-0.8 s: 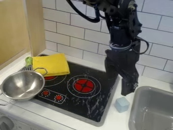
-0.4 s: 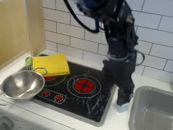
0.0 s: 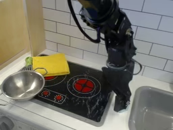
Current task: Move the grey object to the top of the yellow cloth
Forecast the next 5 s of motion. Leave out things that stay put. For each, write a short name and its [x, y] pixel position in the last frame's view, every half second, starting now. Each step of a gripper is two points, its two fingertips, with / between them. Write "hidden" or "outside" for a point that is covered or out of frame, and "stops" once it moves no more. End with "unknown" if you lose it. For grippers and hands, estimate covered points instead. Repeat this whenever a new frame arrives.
black robot gripper: [107, 93]/[118, 111] [108, 96]/[117, 112] [106, 95]/[114, 108] [99, 87]/[108, 98] [92, 79]/[101, 88] [85, 72]/[94, 78] [72, 67]/[81, 72] [59, 62]/[67, 66] [47, 56]/[54, 60] [47, 62]/[55, 66] [45, 63]/[56, 68]

